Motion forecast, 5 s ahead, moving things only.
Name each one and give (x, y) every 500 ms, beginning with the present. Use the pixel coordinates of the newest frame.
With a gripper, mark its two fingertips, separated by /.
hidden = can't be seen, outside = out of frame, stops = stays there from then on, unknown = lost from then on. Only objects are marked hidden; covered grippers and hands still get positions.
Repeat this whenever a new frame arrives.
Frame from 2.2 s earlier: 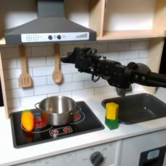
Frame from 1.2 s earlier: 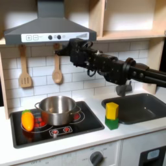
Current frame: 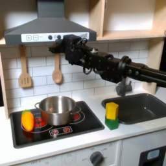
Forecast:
gripper: (58, 44)/(58, 44) (58, 43)/(58, 43) (59, 44)/(59, 44) (59, 43)/(59, 43) (60, 42)/(60, 42) (58, 42)/(58, 42) (58, 42)/(58, 42) (57, 43)/(57, 43) (64, 46)/(64, 46) (76, 60)/(76, 60) (85, 77)/(85, 77)

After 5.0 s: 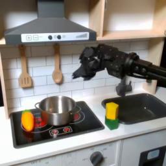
gripper: (85, 77)/(85, 77) (97, 88)/(97, 88) (108, 98)/(108, 98) (109, 100)/(117, 98) (109, 102)/(124, 98) (110, 102)/(125, 98) (110, 102)/(125, 98) (100, 99)/(115, 96) (82, 100)/(97, 97) (70, 104)/(84, 100) (61, 105)/(76, 102)

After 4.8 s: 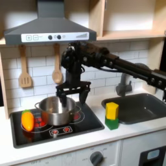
steel pot: (58, 110) (58, 110) (58, 110) (58, 110) (58, 110) (58, 110) (58, 110) (58, 110) (59, 110) (64, 110) (68, 110)
gripper: (65, 104)/(80, 101) (54, 105)/(69, 102) (45, 102)/(59, 99) (46, 101)/(60, 98) (54, 104)/(67, 101) (53, 103)/(66, 101) (49, 108)/(62, 105) (49, 113)/(63, 110) (53, 115)/(66, 111) (59, 114)/(72, 111) (66, 113)/(79, 110)

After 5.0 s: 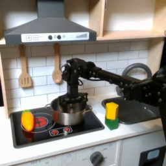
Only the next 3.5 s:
steel pot: (68, 110) (71, 110) (73, 110) stops
gripper: (66, 113)/(79, 110) (70, 112)/(83, 110) (72, 107)/(85, 105) (74, 101)/(87, 100) (81, 100)/(95, 99) (90, 106)/(105, 104) (96, 110)/(111, 107) (101, 112)/(116, 109)

